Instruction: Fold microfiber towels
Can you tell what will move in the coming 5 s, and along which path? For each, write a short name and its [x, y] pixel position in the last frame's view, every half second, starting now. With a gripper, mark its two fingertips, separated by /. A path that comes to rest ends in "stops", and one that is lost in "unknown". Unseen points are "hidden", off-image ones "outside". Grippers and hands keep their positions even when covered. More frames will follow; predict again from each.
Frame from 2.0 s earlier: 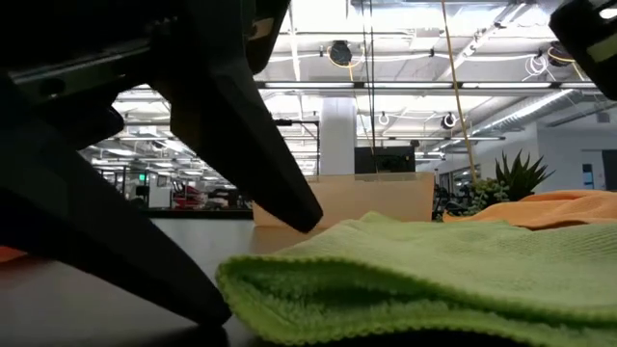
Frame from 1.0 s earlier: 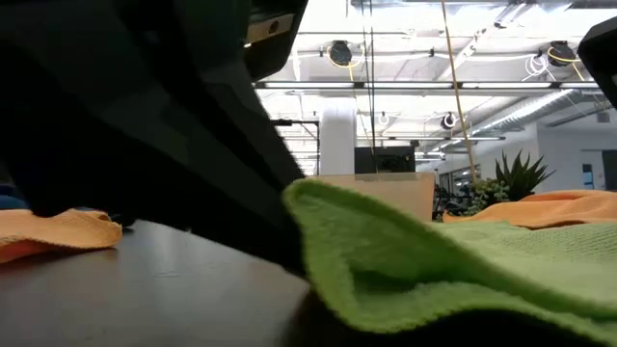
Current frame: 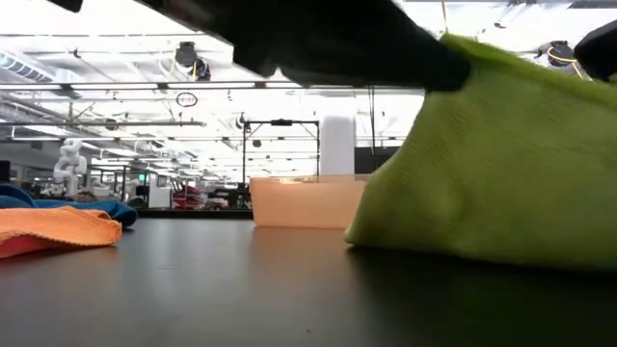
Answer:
green microfiber towel: [506, 172] [503, 166] [501, 173] [496, 159] [460, 138] [487, 147] [505, 188] [512, 213] [503, 227] [492, 236] [492, 236]
left gripper: [465, 75]/[461, 66] [459, 66]/[455, 58] [451, 75]/[447, 66] [430, 96]/[428, 87] outside [429, 12]/[426, 6] [434, 98]/[432, 91] [437, 133]/[440, 124] [441, 128]/[451, 115] [430, 132]/[441, 118] [411, 151]/[421, 142]
right gripper: outside outside outside outside outside outside outside outside outside [575, 148]/[566, 140] [550, 118]/[539, 107]

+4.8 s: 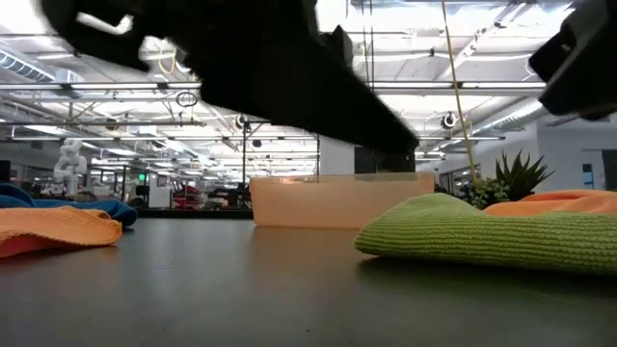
green microfiber towel: [492, 236] [492, 236] [492, 236] [492, 236] [493, 236] [494, 236] [490, 232] [487, 220] [487, 190] [466, 198] [446, 173]
left gripper: [407, 150]/[416, 143] [416, 152]/[427, 142] [426, 154]/[437, 141] [432, 155]/[443, 140] [431, 155]/[442, 140] [430, 155]/[442, 139] [422, 233]/[424, 180] [411, 234]/[414, 160] [395, 225]/[399, 152] [388, 197]/[386, 160] [377, 140]/[374, 126]
right gripper: [553, 111]/[543, 100] [544, 128]/[533, 117] [536, 144]/[524, 133] [538, 170]/[521, 156] [557, 209]/[528, 190] [577, 249]/[535, 224] [497, 243]/[488, 220] [464, 229]/[461, 214] [443, 164]/[441, 155] [463, 137]/[455, 129] [529, 192]/[511, 154]

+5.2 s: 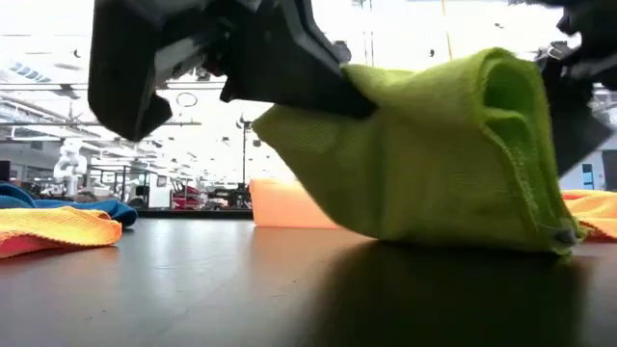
green microfiber towel: [439, 154] [429, 133] [404, 125] [386, 116] [360, 116] [341, 117] [340, 106] [345, 117] [347, 139] [346, 162] [345, 184]
left gripper: [371, 110]/[369, 100] [376, 77]/[372, 67] [363, 54]/[361, 47] [357, 53]/[356, 46] [345, 61]/[345, 54] [325, 63]/[326, 56] [315, 67]/[316, 61] [316, 93]/[317, 89] [315, 124]/[317, 120] [310, 153]/[313, 148] [306, 182]/[309, 177]
right gripper: [569, 235]/[545, 178] [548, 214]/[532, 185] [466, 168]/[475, 161] [427, 142]/[443, 147] [380, 122]/[414, 140] [362, 123]/[387, 128] [370, 99]/[383, 99] [373, 101]/[384, 100] [372, 126]/[381, 124] [372, 146]/[380, 144] [372, 165]/[380, 165]

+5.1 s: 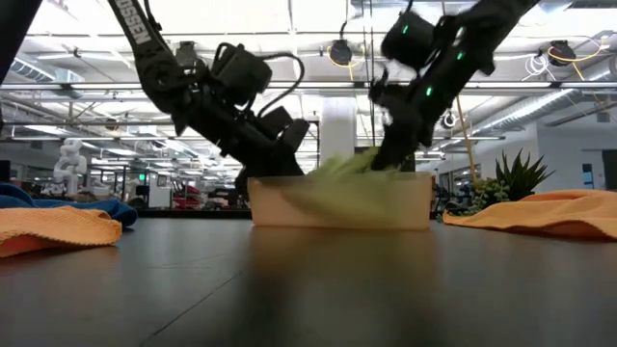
green microfiber towel: [345, 189] [350, 198] [350, 206] [344, 210] [338, 210] [331, 209] stops
translucent peach plastic bin: [340, 201] [341, 200] [341, 201] [339, 202] [332, 202] [325, 202] stops
left gripper: [305, 188]/[308, 183] [304, 186]/[315, 179] [299, 168]/[314, 161] [298, 147]/[309, 141] [304, 138]/[313, 132] [310, 129]/[318, 124] [307, 104]/[314, 99] [269, 92]/[276, 87] [174, 136]/[180, 132] [102, 171]/[108, 168] [110, 189]/[116, 187]
right gripper: [372, 169]/[380, 169] [373, 172]/[392, 174] [375, 148]/[385, 154] [384, 142]/[391, 143] [385, 161]/[392, 160] [387, 180]/[394, 177] [381, 171]/[388, 168] [374, 135]/[380, 136] [378, 121]/[383, 125] [381, 116]/[385, 121] [383, 117]/[388, 122]

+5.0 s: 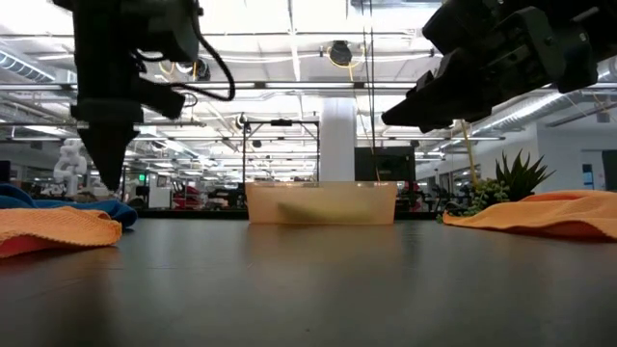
blue microfiber towel: [60, 208] [60, 208] [57, 208] [60, 203] [110, 171] [216, 93] [253, 83] [272, 78] [266, 104] [255, 138] [305, 192]
left gripper: [110, 189]/[116, 187] [98, 214]/[104, 208] [72, 222]/[81, 216] [74, 207]/[80, 204] [132, 135]/[138, 132] [206, 35]/[212, 31] [246, 11]/[254, 8] [268, 2]/[276, 1] [253, 25]/[261, 22] [230, 56]/[239, 50] [228, 131]/[234, 125]
right gripper: [383, 117]/[388, 122] [386, 114]/[390, 120] [384, 113]/[389, 119] [381, 101]/[386, 108] [377, 86]/[381, 92] [364, 54]/[369, 60] [357, 80]/[368, 69] [346, 94]/[350, 109] [334, 112]/[337, 127] [322, 131]/[326, 139] [352, 120]/[355, 126]

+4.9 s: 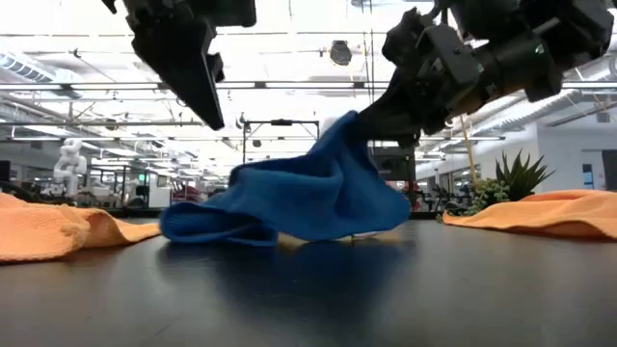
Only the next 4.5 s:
blue microfiber towel: [301, 195] [310, 189] stops
left gripper: [215, 129]/[222, 124] [257, 135]/[264, 127] [286, 139]/[293, 127] [282, 148]/[290, 128] [270, 153]/[281, 140] [285, 167]/[293, 156] [291, 180]/[297, 170] [283, 173]/[288, 166] [276, 167]/[282, 160] [276, 167]/[281, 160]
right gripper: [348, 128]/[351, 135] [358, 111]/[361, 118] stops

